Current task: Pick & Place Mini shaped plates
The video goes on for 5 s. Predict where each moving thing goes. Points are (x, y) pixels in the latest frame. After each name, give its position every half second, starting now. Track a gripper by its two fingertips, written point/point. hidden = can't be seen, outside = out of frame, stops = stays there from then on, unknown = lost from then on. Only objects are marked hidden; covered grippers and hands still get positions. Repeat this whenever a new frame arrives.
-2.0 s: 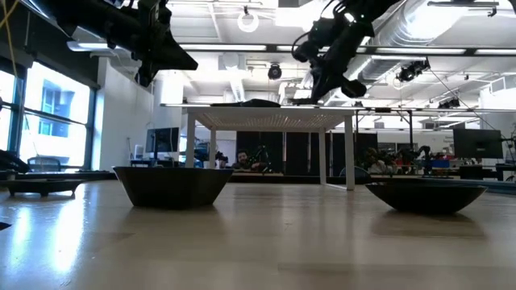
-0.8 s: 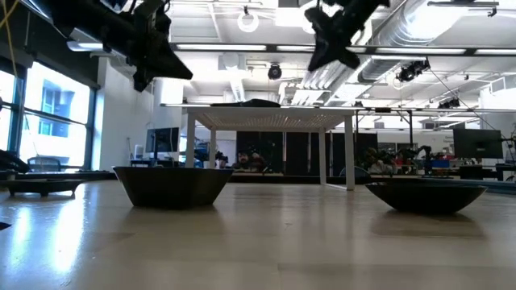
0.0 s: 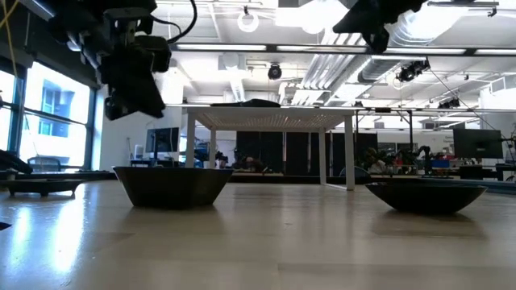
black hexagonal dish: (173, 187) (173, 187) (173, 187) (187, 134) (202, 82) (216, 29) (222, 51) (228, 76) (233, 101) hidden hidden
robot's left gripper: (161, 116)/(163, 109) (158, 143)/(164, 135) (175, 174)/(184, 168) (169, 180)/(170, 179) (177, 141)/(177, 140) (210, 40)/(210, 40) (220, 60)/(220, 60) (228, 89)/(228, 89) (223, 96)/(226, 95) (224, 95)/(227, 93) (223, 96)/(223, 96)

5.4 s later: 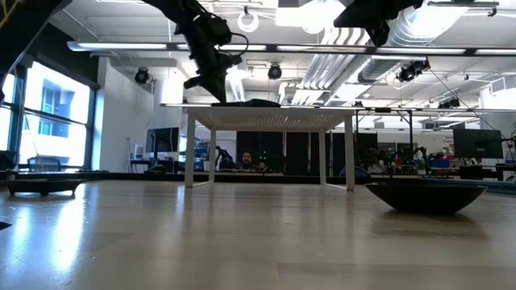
black oval dish: (426, 197) (426, 197) (426, 197) (426, 197) (423, 196) (397, 179) (343, 140) (288, 100) (255, 77) hidden hidden
robot's left gripper: (225, 102)/(225, 102) (242, 59)/(242, 59) (225, 45)/(225, 45) (195, 43)/(195, 43) (190, 47)/(190, 47) (186, 51)/(186, 51) (167, 57)/(167, 57) (159, 57)/(159, 57) (160, 55)/(160, 55) (161, 54)/(161, 54) (157, 62)/(157, 62)
robot's right gripper: (333, 23)/(333, 24) (342, 37)/(342, 37) (390, 77)/(387, 84) (391, 148)/(383, 159) (401, 189)/(394, 195) (388, 182)/(388, 182) (300, 54)/(301, 55) (290, 54)/(290, 54) (274, 89)/(274, 89) (280, 92)/(284, 95) (279, 65)/(280, 65)

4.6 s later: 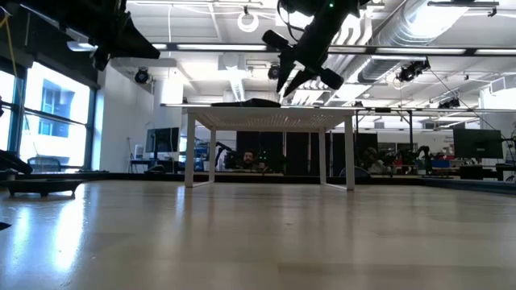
black footed mini plate: (2, 226) (2, 226) (2, 226) (2, 226) (2, 226) (2, 226) (1, 239) hidden hidden hidden (103, 116)
robot's left gripper: (160, 55)/(160, 55) (156, 66)/(156, 66) (146, 104)/(146, 104) (128, 99)/(123, 90) (46, 119)/outside (23, 209)/outside outside outside outside outside (63, 141)/(62, 140)
robot's right gripper: (278, 91)/(283, 95) (274, 54)/(274, 55) (310, 38)/(310, 38) (341, 50)/(341, 51) (350, 52)/(350, 52) stops

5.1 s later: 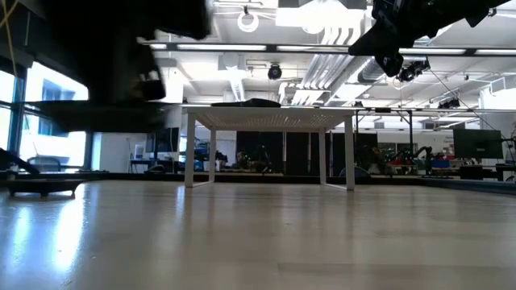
black footed mini plate: (103, 116) (256, 139) (291, 169) (303, 189) (303, 189) (303, 189) (306, 188) (311, 186) stops
robot's left gripper: (109, 124)/(109, 124) (274, 137)/(274, 137) (281, 177)/(283, 176) (277, 165)/(283, 160) (249, 66)/(249, 66) (202, 73)/(202, 72) (186, 77)/(186, 77) (182, 83)/(182, 83) (180, 86)/(180, 86) stops
robot's right gripper: (348, 51)/(348, 52) (349, 52)/(349, 52) (348, 54)/(348, 54) (352, 60)/(352, 60) (352, 86)/(352, 86) (342, 137)/(351, 145) (323, 180)/(335, 189) (329, 190)/(334, 194) (318, 157)/(318, 158) (328, 169)/(337, 175) (317, 189)/(324, 194)

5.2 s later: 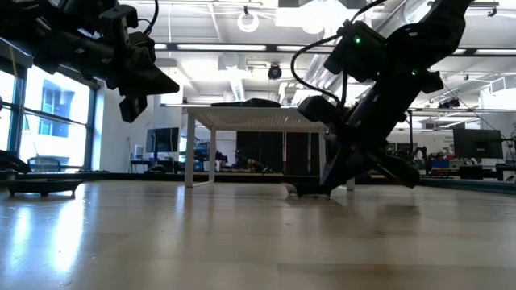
black footed mini plate: (310, 190) (296, 83) (301, 95) (300, 104) stops
robot's right gripper: (319, 190)/(321, 191) (294, 82)/(295, 83) (308, 95)/(309, 95) (306, 106)/(309, 108) (304, 102)/(308, 105) (301, 76)/(304, 79) (301, 91)/(303, 91) (302, 101)/(302, 101) (302, 101)/(302, 101) (300, 93)/(300, 93) (302, 91)/(302, 91)

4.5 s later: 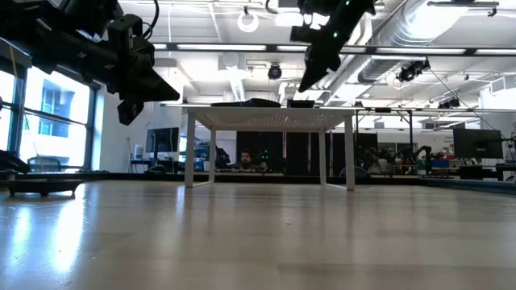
robot's left gripper: (179, 97)/(179, 97) (179, 97)/(179, 97) (179, 97)/(179, 96) (179, 97)/(179, 96) (179, 97)/(179, 97) (179, 97)/(179, 97) (179, 97)/(179, 97) (179, 97)/(179, 97) (178, 99)/(178, 99) (176, 98)/(176, 97) (170, 104)/(170, 103)
robot's right gripper: (300, 93)/(300, 93) (302, 91)/(302, 91) (301, 105)/(302, 105) (302, 100)/(302, 100) (301, 104)/(302, 103) (299, 103)/(301, 103) (302, 97)/(302, 97) (299, 96)/(300, 96) (299, 58)/(299, 59) (416, 71)/(415, 79) outside

